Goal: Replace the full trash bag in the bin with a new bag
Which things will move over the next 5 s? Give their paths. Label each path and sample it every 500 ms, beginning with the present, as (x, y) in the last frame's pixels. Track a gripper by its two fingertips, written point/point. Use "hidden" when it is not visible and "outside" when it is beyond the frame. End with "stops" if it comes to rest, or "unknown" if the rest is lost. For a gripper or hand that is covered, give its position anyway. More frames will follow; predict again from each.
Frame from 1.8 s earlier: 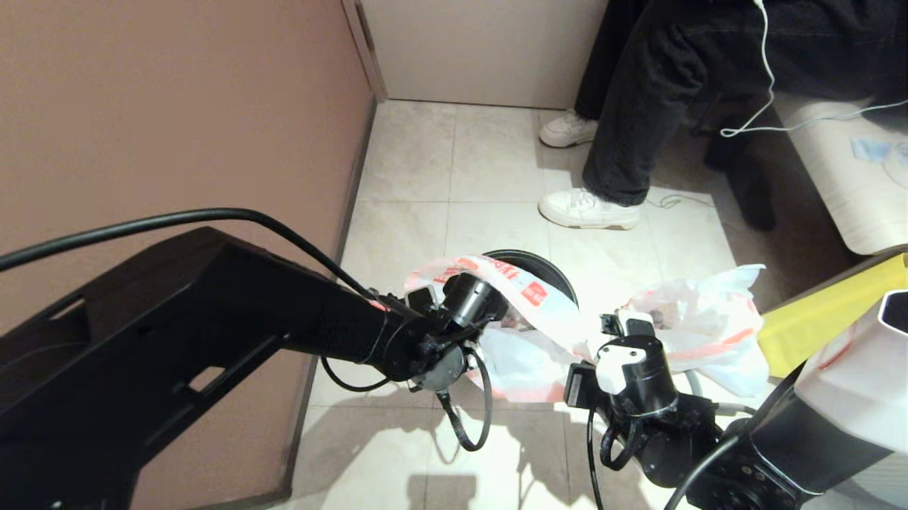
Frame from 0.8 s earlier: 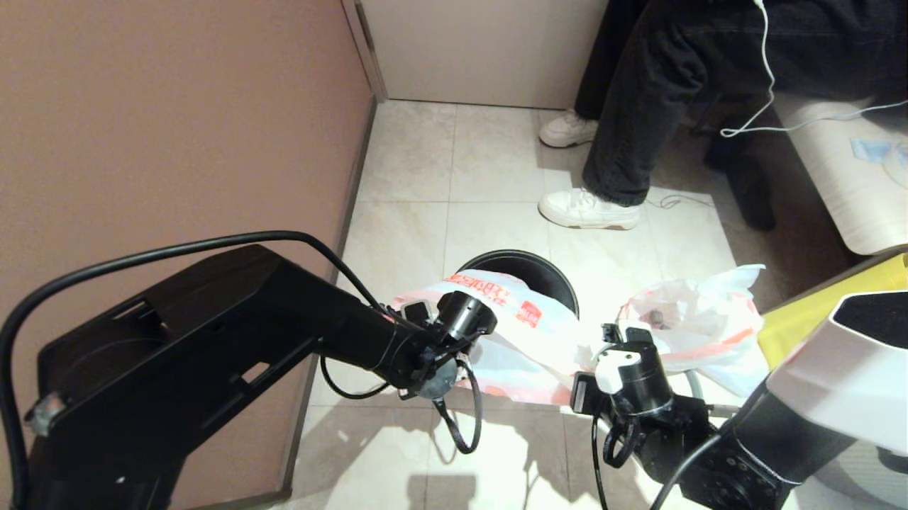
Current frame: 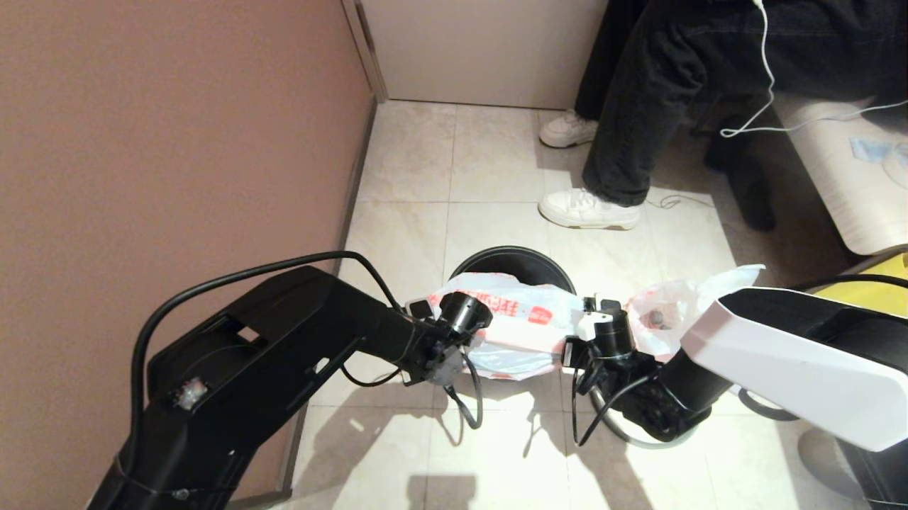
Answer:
white plastic bag with red print: (508, 326) (511, 319) (513, 317) (516, 316) (518, 321) (516, 323) (510, 321) (510, 320) (513, 320) (528, 338) (529, 340)
black round trash bin: (511, 313) (516, 305) (516, 305) (516, 305) (516, 305) (516, 305) (516, 305) (516, 305) (516, 305) (536, 317) (539, 323)
robot's left gripper: (426, 359)/(427, 358) (428, 352)/(428, 352) (419, 341)/(437, 335) (410, 341)/(451, 329) (409, 333)/(461, 318) (441, 344)/(452, 341) (458, 334)/(459, 334) (449, 345)/(480, 335) (451, 349)/(495, 336) (472, 341)/(478, 339) (472, 340)/(478, 338)
robot's right gripper: (586, 337)/(588, 337) (589, 337)/(590, 337) (584, 323)/(601, 325) (579, 320)/(622, 319) (587, 305)/(640, 301) (624, 284)/(627, 284) (631, 274)/(633, 274) (634, 271)/(636, 271) (637, 269)/(638, 269) (637, 269)/(639, 269) (627, 282)/(628, 282)

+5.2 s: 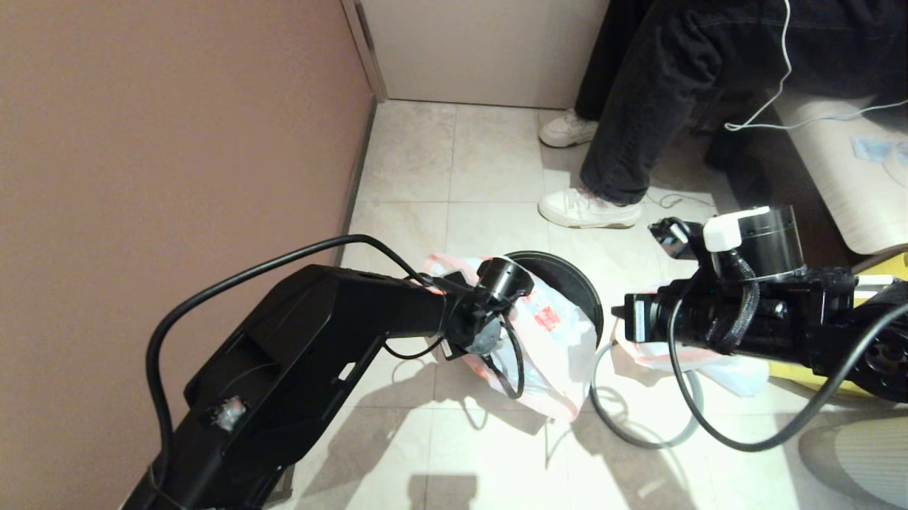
white plastic bag with red print: (525, 334) (514, 325) (506, 317) (511, 311) (515, 308) (516, 306) (516, 304) (517, 307) (518, 315) (519, 323) (522, 340)
black round trash bin: (533, 322) (524, 315) (515, 309) (516, 308) (514, 311) (514, 313) (514, 310) (515, 310) (518, 315) (521, 320) (524, 329)
robot's left gripper: (468, 334)/(473, 332) (452, 325)/(457, 322) (452, 320)/(457, 317) (460, 313)/(465, 310) (462, 310)/(467, 307) (463, 309)/(468, 306) (463, 303)/(469, 300) (462, 305)/(467, 302) (477, 306)/(482, 304) (471, 331)/(476, 328) (463, 368)/(468, 366)
robot's right gripper: (617, 308)/(618, 308) (598, 389)/(599, 388) (585, 401)/(585, 400) (560, 400)/(561, 399) (561, 381)/(562, 380) (567, 363)/(568, 362) (573, 360)/(574, 359) (590, 339)/(591, 338) (593, 343)/(594, 342) (589, 347)/(590, 347) (594, 337)/(595, 337)

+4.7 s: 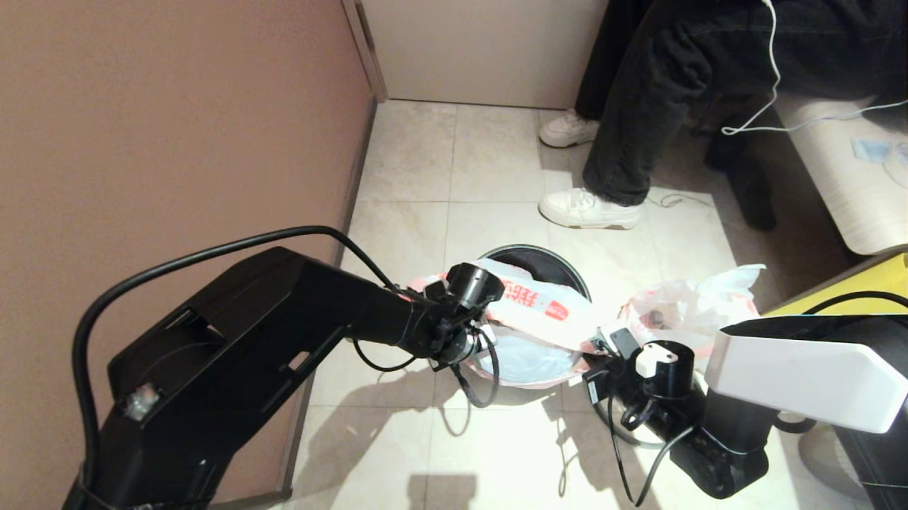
white plastic bag with red print: (519, 326) (524, 347) (530, 354) (536, 353) (539, 350) (541, 347) (539, 340) (539, 340) (540, 342) stops
black round trash bin: (522, 322) (524, 332) (527, 341) (531, 346) (537, 348) (541, 349) (539, 344) (539, 344) (540, 345) (542, 351) (543, 352)
robot's left gripper: (465, 346)/(470, 343) (463, 372)/(469, 369) (472, 382)/(478, 380) (477, 385)/(482, 383) (478, 384)/(484, 382) (479, 372)/(483, 370) (476, 357)/(481, 355) (476, 357)/(480, 354) (477, 360)/(481, 358) (481, 364)/(486, 362) (482, 369)/(487, 367)
robot's right gripper: (587, 350)/(588, 350) (598, 328)/(599, 328) (604, 298)/(605, 297) (581, 267)/(582, 267) (564, 275)/(565, 275) (542, 265)/(542, 265) (533, 277)/(534, 277) (549, 278)/(550, 278) (541, 302)/(542, 301) (504, 274)/(505, 274) (494, 287)/(495, 286)

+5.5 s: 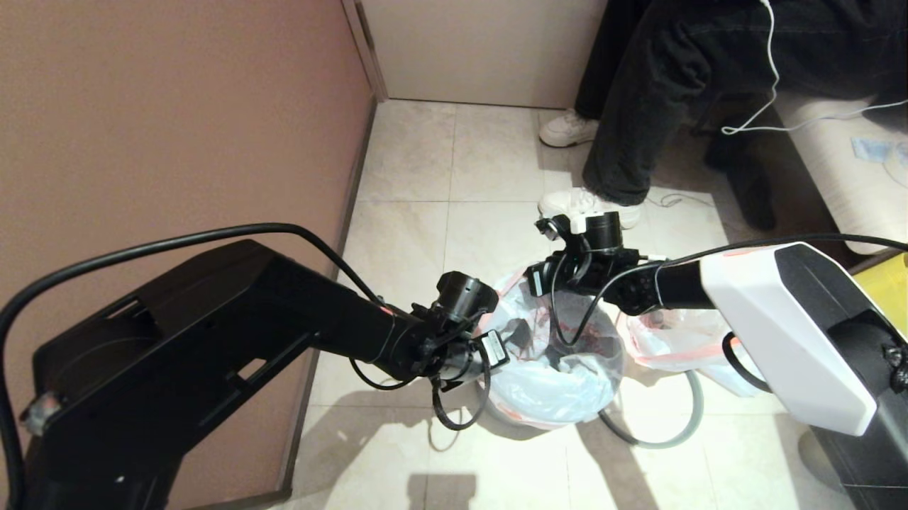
white plastic bag with red print: (548, 350) (553, 347) (549, 349) (537, 344) (528, 323) (517, 312) (502, 312) (492, 315) stops
black round trash bin: (548, 357) (553, 361) (549, 357) (537, 349) (527, 328) (516, 316) (502, 315) (494, 317) stops
robot's left gripper: (487, 365)/(492, 362) (490, 370)/(495, 368) (491, 365)/(495, 363) (467, 341)/(471, 339) (459, 330)/(463, 328) (451, 315)/(462, 310) (433, 307)/(468, 289) (422, 289)/(469, 265) (426, 286)/(457, 274) (448, 259)/(449, 259) (457, 273)/(458, 272)
robot's right gripper: (522, 268)/(523, 268) (551, 257)/(551, 257) (557, 272)/(558, 272) (575, 282)/(576, 282) (592, 265)/(593, 265) (667, 270)/(668, 270) (722, 286)/(723, 286) (737, 304)/(739, 304) (760, 320)/(762, 319) (765, 312)/(767, 312) (773, 302)/(775, 302)

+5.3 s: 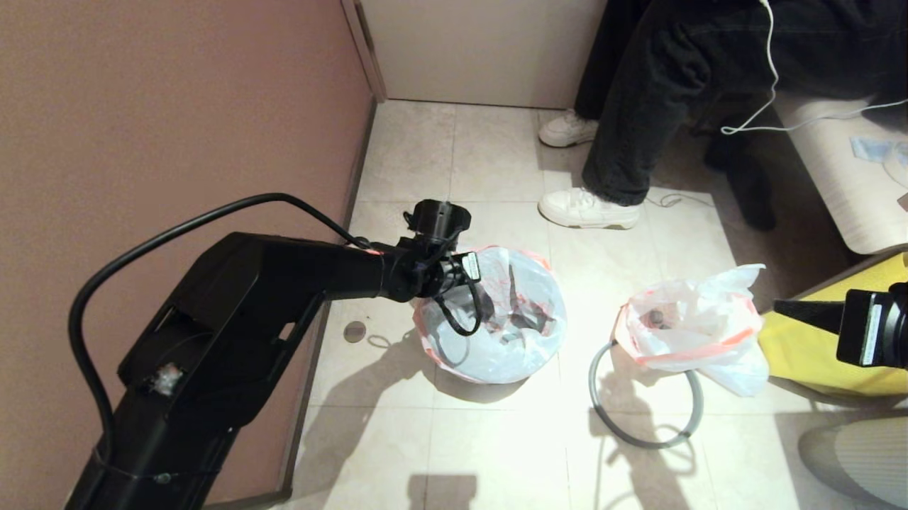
robot's left gripper: (455, 269)/(456, 269) (442, 259)/(443, 259) (430, 273)/(431, 273) (426, 286)/(427, 285) (424, 274)/(425, 274) (405, 318)/(406, 318) (354, 294)/(355, 294) (240, 214)/(242, 214) (159, 224)/(161, 224) (126, 223)/(128, 223) (267, 208)/(269, 208)
robot's right gripper: (774, 301)/(775, 302) (774, 306)/(775, 306) (762, 303)/(764, 303) (763, 305)/(765, 305) (790, 309)/(791, 310) (840, 413)/(841, 414) outside outside (906, 506)/outside outside outside

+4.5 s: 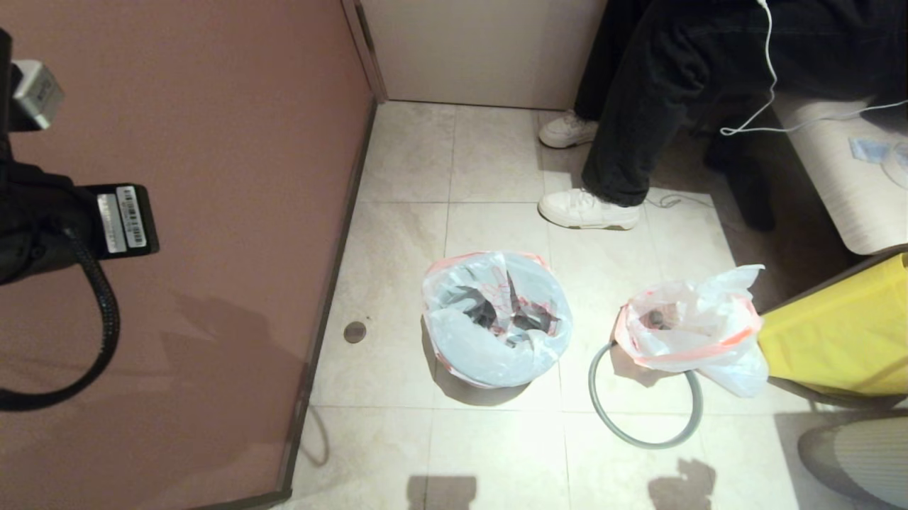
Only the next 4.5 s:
gray bin rim ring: (645, 391) (645, 391) (645, 391) (645, 391) (645, 391) (645, 391) (645, 391) (651, 401) (656, 411) (653, 429)
robot's left gripper: (121, 223)/(123, 223) (258, 204)/(259, 204) (385, 275)/(386, 276) (415, 317)/(416, 317) (403, 358)/(404, 357) (420, 377)/(421, 377) stops
robot's right gripper: outside outside (837, 469)/(839, 470) (785, 439)/(787, 439) (769, 436)/(770, 436) (740, 411)/(741, 411) (718, 415)/(719, 414) (690, 411)/(713, 407) (695, 407)/(710, 404) (703, 420)/(707, 420)

